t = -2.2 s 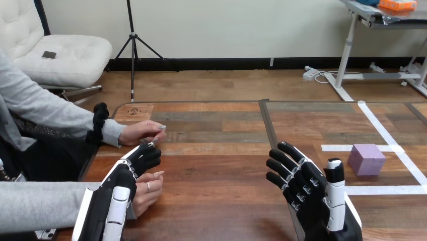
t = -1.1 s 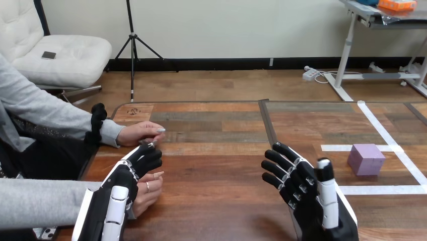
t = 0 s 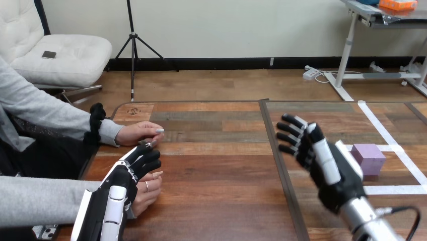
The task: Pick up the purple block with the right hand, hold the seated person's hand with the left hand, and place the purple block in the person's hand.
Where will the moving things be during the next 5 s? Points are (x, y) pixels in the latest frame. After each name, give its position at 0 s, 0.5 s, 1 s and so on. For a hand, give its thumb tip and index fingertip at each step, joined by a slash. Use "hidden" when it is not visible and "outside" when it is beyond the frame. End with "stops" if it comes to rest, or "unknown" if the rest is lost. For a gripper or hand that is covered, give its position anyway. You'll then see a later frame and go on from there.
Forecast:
left robot hand: (121, 170)/(151, 143) (121, 170)/(151, 144) (121, 170)/(151, 144) (120, 170)/(151, 144) (120, 169)/(151, 144) (121, 168)/(152, 143) (123, 164)/(154, 139) (124, 163)/(156, 137) (124, 162)/(157, 138) (124, 162)/(159, 140) (124, 162)/(161, 142)
right robot hand: (312, 125)/(283, 116) (319, 105)/(297, 101) (323, 89)/(312, 87) (325, 82)/(326, 79) (332, 80)/(343, 76) (339, 80)/(359, 75) (342, 86)/(371, 76) (342, 101)/(375, 89) (340, 116)/(377, 102) (334, 130)/(372, 115) (326, 147)/(361, 131)

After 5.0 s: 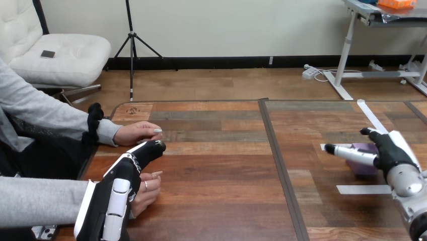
purple block: (366, 159) (365, 164) (364, 170) (366, 180) stops
left robot hand: (124, 162)/(161, 142) (124, 163)/(163, 143) (125, 163)/(165, 145) (126, 164)/(167, 146) (124, 162)/(166, 147) (122, 162)/(164, 149) (121, 162)/(163, 152) (121, 162)/(164, 154) (121, 162)/(165, 156) stops
right robot hand: (326, 147)/(361, 131) (326, 153)/(359, 133) (326, 159)/(359, 134) (329, 172)/(354, 143) (330, 171)/(350, 151) (329, 171)/(347, 155) (327, 170)/(345, 155) (327, 166)/(345, 151) (328, 158)/(346, 144) (330, 151)/(350, 138) (330, 149)/(348, 136)

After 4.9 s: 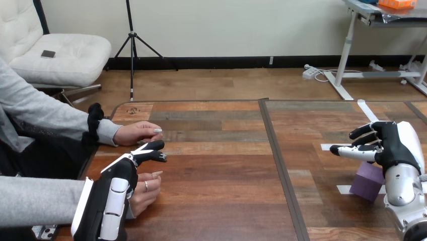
right robot hand: (331, 148)/(350, 136) (324, 150)/(343, 135) (326, 153)/(345, 134) (327, 155)/(348, 133) (331, 156)/(352, 130) (338, 154)/(359, 125) (342, 152)/(361, 119) (343, 148)/(359, 113) (342, 147)/(356, 110) (340, 155)/(353, 115) (340, 170)/(352, 130)

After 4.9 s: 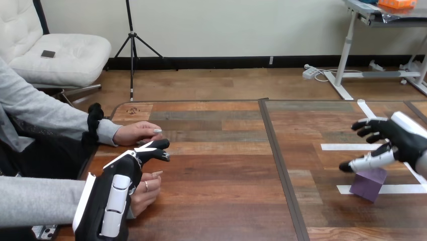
purple block: (368, 182) (368, 182) (368, 182) (368, 182) (368, 182) (368, 182) (367, 184) (366, 183) (364, 177) (362, 165) (360, 145)
right robot hand: (340, 167)/(352, 127) (341, 182)/(351, 140) (342, 188)/(350, 147) (344, 191)/(350, 151) (346, 190)/(352, 156) (348, 183)/(356, 157) (346, 182)/(356, 159) (346, 182)/(356, 159) (346, 176)/(357, 152) (346, 163)/(360, 140) (347, 139)/(365, 119)

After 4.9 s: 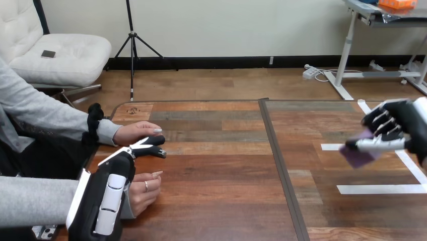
purple block: (360, 148) (360, 130) (351, 131) (342, 135) stops
left robot hand: (121, 158)/(165, 154) (125, 153)/(158, 150) (137, 160)/(147, 141) (149, 170)/(137, 130) (150, 178)/(131, 122) (144, 184)/(127, 123) (141, 200)/(132, 138) (138, 216)/(136, 153) (133, 220)/(136, 158) (127, 218)/(132, 156) (116, 220)/(123, 158)
right robot hand: (346, 144)/(363, 123) (351, 122)/(371, 104) (346, 121)/(365, 107) (340, 125)/(358, 113) stops

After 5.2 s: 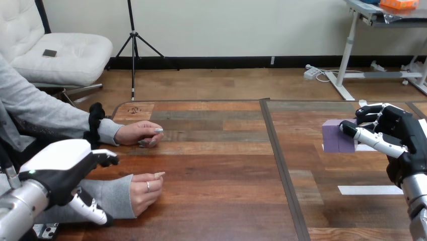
left robot hand: (111, 222)/(118, 160) (109, 230)/(111, 168) (112, 232)/(116, 171) (118, 233)/(126, 171) (118, 231)/(131, 170) (117, 228)/(134, 168) (115, 223)/(131, 167) (116, 215)/(127, 164) (116, 213)/(126, 164) stops
human hand on the right: (164, 173)/(163, 179) (166, 174)/(164, 180) (169, 175)/(166, 182) (173, 178)/(169, 185) (177, 182)/(172, 190) (181, 186)/(174, 194) (182, 189)/(176, 196) (183, 186)/(176, 193) stops

